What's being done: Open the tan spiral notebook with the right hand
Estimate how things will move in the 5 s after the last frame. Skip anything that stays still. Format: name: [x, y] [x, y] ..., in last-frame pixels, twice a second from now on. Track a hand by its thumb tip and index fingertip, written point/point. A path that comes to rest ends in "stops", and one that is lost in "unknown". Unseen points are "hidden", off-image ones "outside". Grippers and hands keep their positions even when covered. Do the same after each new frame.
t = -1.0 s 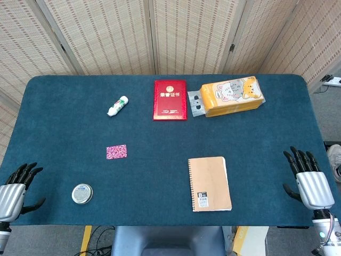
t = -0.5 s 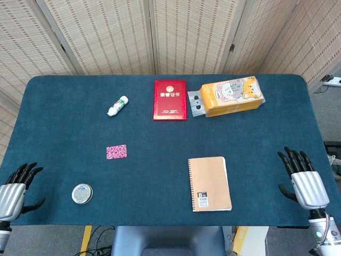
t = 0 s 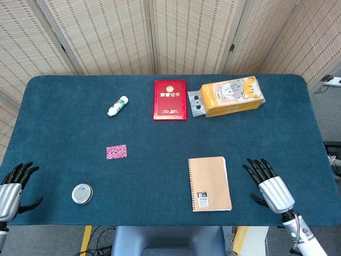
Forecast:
tan spiral notebook: [210, 184] [210, 184] [210, 184] [210, 184] [210, 184] [208, 183] [207, 182] [200, 179] [179, 177] [173, 177] [173, 177]
left robot hand: [43, 197]/[39, 167] [43, 197]/[39, 168] [43, 198]/[39, 169] [40, 198]/[37, 168] [38, 196]/[34, 167] [34, 195]/[28, 165] [20, 193]/[11, 163] outside outside outside [10, 192]/[0, 162]
right robot hand: [250, 194]/[243, 165] [241, 198]/[232, 171] [235, 201]/[224, 175] [233, 201]/[222, 176] [231, 199]/[220, 175] [228, 198]/[217, 173] [223, 193]/[209, 169] [205, 183]/[187, 159] [172, 176]/[156, 153] [166, 170]/[151, 146] [218, 166]/[208, 138]

